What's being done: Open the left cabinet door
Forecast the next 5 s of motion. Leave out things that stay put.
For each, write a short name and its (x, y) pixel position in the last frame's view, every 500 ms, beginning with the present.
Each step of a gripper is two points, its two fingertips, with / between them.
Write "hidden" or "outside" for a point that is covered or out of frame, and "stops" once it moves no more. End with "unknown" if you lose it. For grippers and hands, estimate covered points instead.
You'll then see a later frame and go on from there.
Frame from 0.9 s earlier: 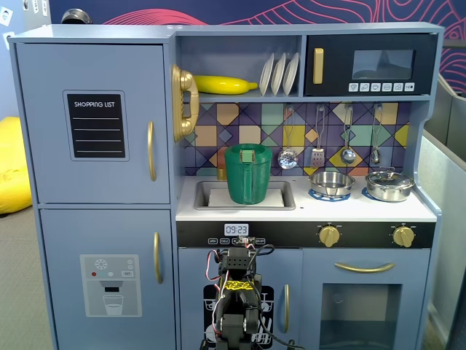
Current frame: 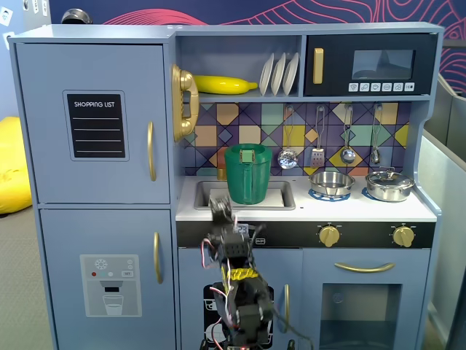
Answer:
blue cabinet door with shopping list panel: (97, 124) (97, 124) (97, 124) (97, 124) (95, 125) (88, 130) (86, 131) (86, 131) (67, 137) (58, 140) (55, 140)
gripper: (225, 251)/(225, 251) (190, 177)/(181, 179) (179, 165)/(164, 168) (157, 155)/(141, 160) (137, 153)/(123, 159) (124, 162)/(114, 170) (151, 155)/(141, 161) (169, 142)/(159, 146) (120, 155)/(112, 162) (145, 178)/(139, 182) (241, 271)/(240, 271)

